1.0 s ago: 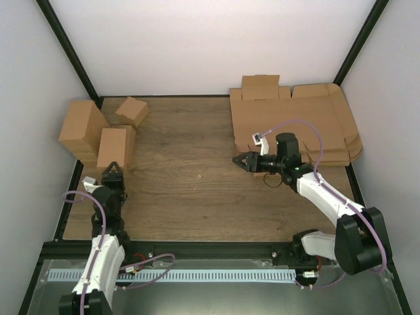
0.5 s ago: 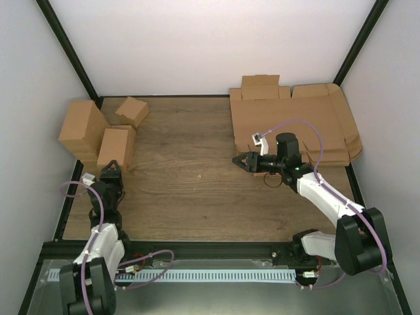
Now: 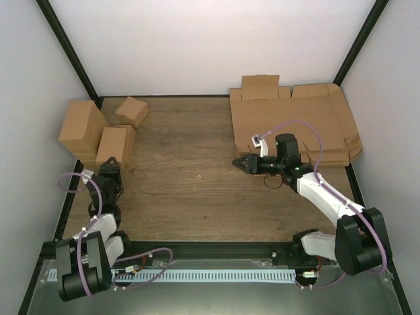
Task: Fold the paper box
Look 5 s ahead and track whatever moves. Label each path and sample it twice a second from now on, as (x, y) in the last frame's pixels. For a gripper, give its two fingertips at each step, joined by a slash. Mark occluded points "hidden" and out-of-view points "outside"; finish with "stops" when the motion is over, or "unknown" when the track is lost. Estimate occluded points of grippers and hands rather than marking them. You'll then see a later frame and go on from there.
medium folded cardboard box: (114, 147) (114, 145) (114, 144) (115, 144) (115, 142) (116, 141) stops
robot's left gripper: (114, 166)/(112, 157) (113, 160)/(111, 151) (114, 164)/(110, 146) (115, 169)/(112, 150) (114, 161)/(112, 143) (115, 158)/(113, 139) (115, 163)/(113, 143) (114, 162)/(112, 146) (115, 160)/(113, 143) (114, 158)/(112, 140) (113, 158)/(115, 139)
robot's right gripper: (234, 162)/(238, 162) (234, 163)/(239, 164) (234, 163)/(239, 164) (234, 163)/(239, 164) (234, 164)/(239, 164) (234, 164)/(239, 164) (234, 164)/(238, 164) (234, 164)/(238, 165) (234, 164)/(238, 165) (234, 164)/(238, 165) (236, 160)/(247, 157)

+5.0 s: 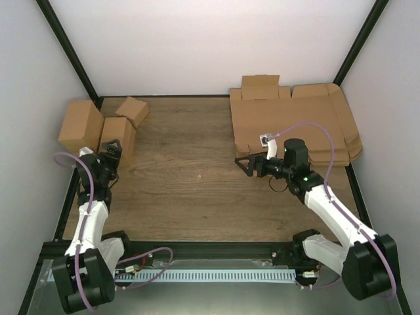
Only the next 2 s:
robot's left gripper: (114, 158)/(118, 140) (141, 153)/(159, 148) (127, 151)/(151, 151) (112, 154)/(136, 151) (120, 144)/(143, 142)
robot's right gripper: (236, 160)/(250, 156) (248, 165)/(269, 154) (258, 161)/(283, 154) (275, 157)/(299, 155) (268, 152)/(291, 148)

